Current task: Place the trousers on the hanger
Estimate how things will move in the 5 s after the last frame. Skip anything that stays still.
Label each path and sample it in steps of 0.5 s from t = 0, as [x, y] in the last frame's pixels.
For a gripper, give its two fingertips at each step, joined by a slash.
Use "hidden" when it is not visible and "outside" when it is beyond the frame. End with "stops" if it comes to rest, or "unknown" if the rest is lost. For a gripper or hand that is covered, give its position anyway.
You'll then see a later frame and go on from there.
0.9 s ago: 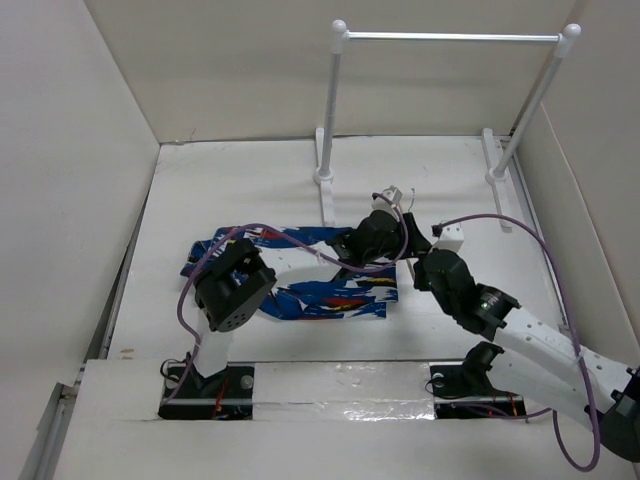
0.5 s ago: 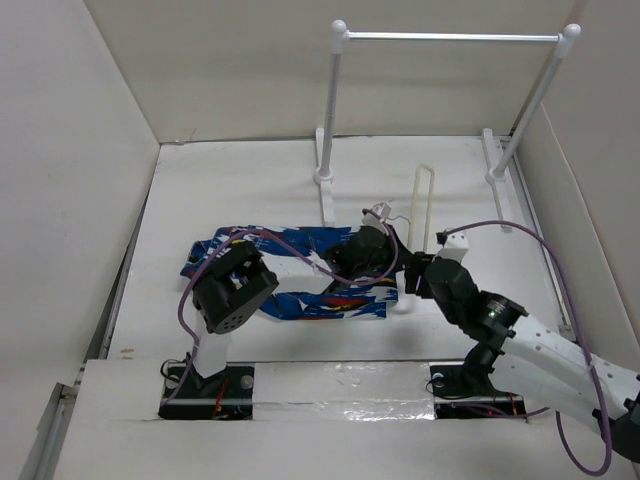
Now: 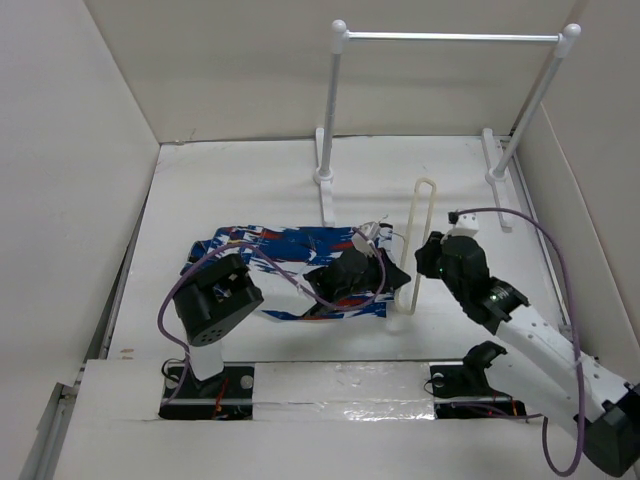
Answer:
blue patterned trousers: [296, 271] [296, 271] [296, 271] [296, 271] [296, 271] [296, 271] [296, 271] [295, 270] [318, 264] [344, 256] [353, 255]
cream hanger: [415, 246] [412, 243] [415, 249] [410, 240] [403, 246] [396, 253] [391, 258] [387, 258] [384, 259] [374, 260] [356, 259]
robot's left gripper: [407, 276]/[410, 276] [406, 277]/[409, 278] [407, 280]/[410, 280] [406, 288]/[415, 289] [405, 296]/[408, 296] [396, 304]/[399, 304] [398, 305]/[400, 305] [393, 302]/[395, 302] [387, 304]/[390, 303] [377, 305]/[380, 304] [353, 295]/[355, 294]
robot's right gripper: [416, 252]/[422, 252] [403, 252]/[412, 253] [396, 257]/[405, 257] [395, 250]/[395, 250] [393, 252]/[398, 252] [406, 251]/[406, 251] [386, 265]/[394, 266] [378, 264]/[379, 264] [396, 251]/[396, 251] [431, 229]/[431, 229] [442, 238]/[442, 238]

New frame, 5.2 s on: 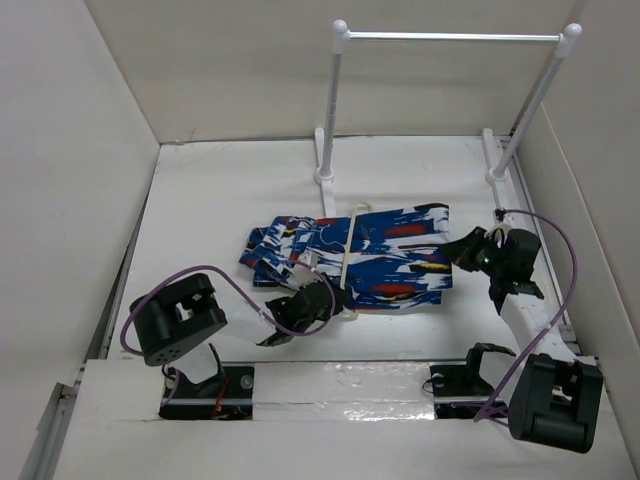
blue patterned trousers: [352, 257] [349, 260] [343, 271] [338, 272] [330, 260] [334, 237] [371, 194] [434, 131] [412, 134] [425, 121] [432, 125]
cream hanger: [349, 259] [342, 260] [341, 259] [337, 258] [329, 251] [346, 224] [388, 172] [426, 100] [422, 105] [434, 88] [438, 92]
white clothes rack: [432, 113] [432, 113] [432, 113] [432, 113] [432, 113] [432, 113] [432, 111] [432, 100] [433, 120] stops
robot's left gripper: [346, 293]/[348, 292] [338, 291]/[341, 291] [336, 288]/[339, 288] [334, 290]/[338, 290] [328, 292]/[332, 292] [299, 261]/[315, 260] [276, 258]/[291, 257] [273, 272]/[287, 270] [274, 273]/[289, 271] stops
robot's right gripper: [440, 245]/[440, 245] [438, 250]/[439, 250] [390, 232]/[390, 232] [327, 268]/[340, 268] [317, 260]/[317, 260] [336, 233]/[336, 234] [382, 168]/[382, 169] [413, 102]/[413, 103] [411, 100]/[411, 100] [427, 81]/[427, 82] [430, 89]/[430, 92]

